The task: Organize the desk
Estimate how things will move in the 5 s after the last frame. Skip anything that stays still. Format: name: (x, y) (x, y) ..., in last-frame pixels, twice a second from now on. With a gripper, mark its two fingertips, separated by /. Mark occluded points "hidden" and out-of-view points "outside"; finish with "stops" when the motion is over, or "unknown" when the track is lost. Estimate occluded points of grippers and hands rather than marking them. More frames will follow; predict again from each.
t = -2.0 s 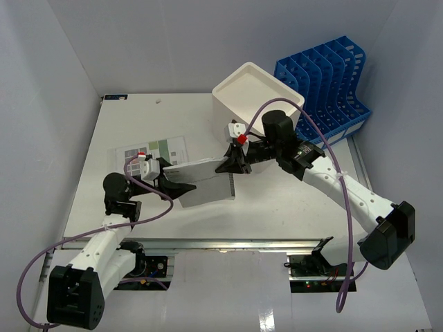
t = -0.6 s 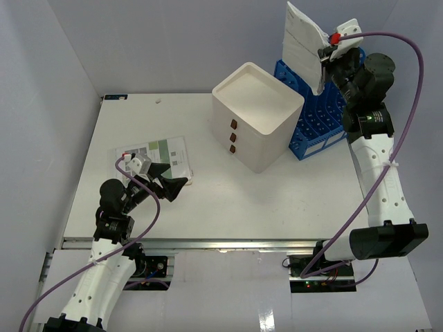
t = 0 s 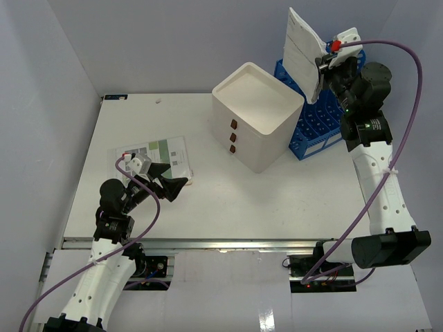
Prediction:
gray-white paper booklet: (305, 57) (310, 59) (312, 59) (316, 62) (309, 72) (308, 93) (305, 95) (305, 104) stops
robot's left gripper: (170, 165)/(187, 177) (171, 165)/(187, 178) (171, 165)/(187, 178) (171, 165)/(187, 178) (172, 165)/(187, 178) (172, 166)/(188, 178) (173, 166)/(188, 178) (173, 166)/(188, 177) (168, 166)/(185, 171) (148, 188)/(156, 177) (149, 200)/(152, 185)
robot's right gripper: (318, 58)/(320, 57) (327, 62)/(329, 62) (329, 61)/(331, 61) (332, 61)/(334, 61) (316, 78)/(318, 78) (312, 102)/(314, 102) (308, 99)/(310, 98) (296, 100)/(314, 93) (291, 98)/(313, 88) (238, 171)/(241, 144) (242, 194)/(243, 170)

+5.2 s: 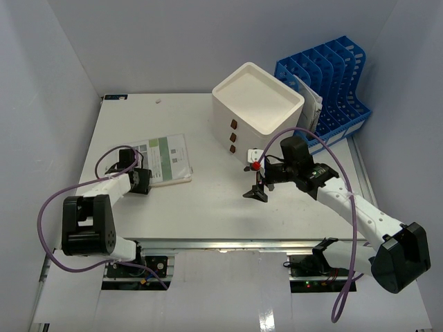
clear document pouch with printed sheet: (152, 163) (152, 161) (167, 171) (177, 176) (178, 181) (175, 185) (171, 177) (184, 161) (197, 167) (206, 162) (250, 104)
robot's left gripper: (148, 188)/(149, 178) (148, 183)/(148, 183) (158, 188)/(158, 188) (165, 194)/(165, 194) (164, 200)/(167, 188) (163, 197)/(164, 192) (159, 173)/(159, 173) (182, 174)/(182, 174) (185, 174)/(185, 174) (186, 171)/(186, 171) (181, 156)/(188, 179)
robot's right gripper: (242, 195)/(243, 170) (242, 200)/(241, 176) (211, 217)/(204, 193) (180, 209)/(178, 186) (181, 197)/(181, 196) (181, 197)/(181, 197) (195, 212)/(186, 188) (211, 149)/(219, 125) (219, 167)/(215, 138) (222, 161)/(222, 160) (234, 139)/(234, 138)

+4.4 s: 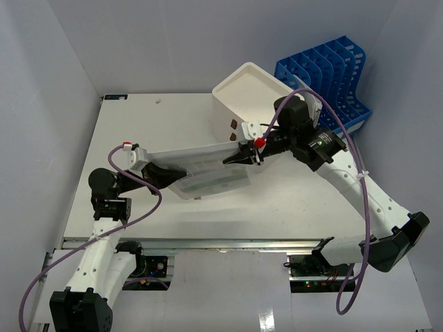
clear document pouch with printed sheet: (200, 169) (244, 112) (288, 55) (317, 34) (323, 40) (321, 45) (315, 79) (313, 93) stops
robot's left gripper: (186, 171)/(186, 171) (182, 156)/(188, 180) (177, 160)/(187, 182) (178, 167)/(188, 187) (179, 170)/(188, 189) stops
robot's right gripper: (222, 161)/(222, 160) (229, 148)/(229, 147) (302, 50)/(303, 50) (338, 22)/(339, 21) (340, 28)/(341, 27) (338, 31)/(338, 31) (330, 39)/(345, 32) (323, 40)/(355, 25) (287, 77)/(315, 62) (302, 108)/(330, 102) (314, 119)/(343, 116)

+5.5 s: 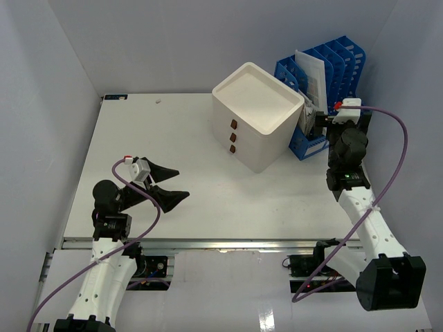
robot's left gripper: (179, 172)/(189, 191) (179, 172)/(189, 191) (179, 172)/(189, 192) (180, 172)/(189, 191) (180, 172)/(189, 191) (180, 172)/(190, 190) (180, 172)/(190, 189) (182, 157)/(192, 167) (213, 127)/(223, 134) (196, 137)/(210, 144) (183, 157)/(199, 166)
robot's right gripper: (325, 115)/(355, 115) (323, 115)/(335, 114) (321, 114)/(322, 113) (316, 120)/(317, 120) (316, 118)/(316, 118) (313, 115)/(314, 115) (302, 126)/(317, 120) (309, 124)/(334, 113) (284, 157)/(299, 138) (290, 91)/(314, 68) (305, 89)/(331, 80)

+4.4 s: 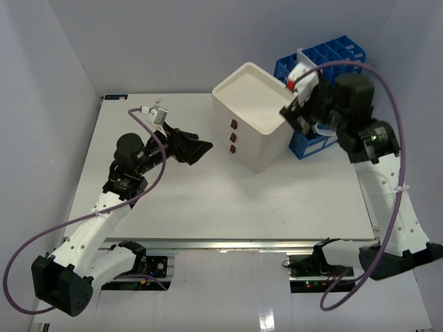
robot's left gripper: (198, 135)/(212, 143) (183, 156)/(200, 164) (182, 162)/(199, 170) (182, 165)/(199, 173) (183, 166)/(199, 175) (184, 169)/(200, 178) (185, 170)/(201, 179) (187, 171)/(202, 180) (192, 172)/(206, 181) stops
robot's right gripper: (283, 112)/(304, 89) (306, 87)/(333, 77) (304, 83)/(323, 78) (291, 83)/(315, 76) (289, 75)/(313, 71) (296, 76)/(321, 73) (302, 78)/(325, 76) (304, 77)/(325, 75) (308, 75)/(319, 74) (317, 68)/(318, 68) (312, 52)/(312, 52)

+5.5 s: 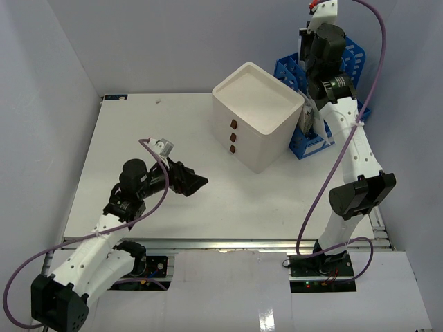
clear document pouch with printed sheet: (313, 86) (314, 86) (314, 90) (313, 93) (313, 93) (313, 93) (313, 93) (313, 93) (314, 90) (312, 70) (315, 77)
robot's left gripper: (194, 171)/(207, 179) (204, 159)/(215, 165) (212, 150)/(221, 154) (209, 154)/(218, 158) (205, 157)/(215, 163) (204, 157)/(215, 162) (204, 157)/(214, 163) (203, 159)/(214, 164) (201, 162)/(213, 167) stops
robot's right gripper: (312, 38)/(312, 38) (314, 38)/(315, 38) (298, 55)/(326, 51) (291, 63)/(319, 51) (294, 72)/(322, 59) (328, 83)/(360, 72) (308, 57)/(337, 48) (305, 68)/(311, 66) (311, 66)/(311, 66) (317, 52)/(318, 51) (322, 67)/(323, 67)

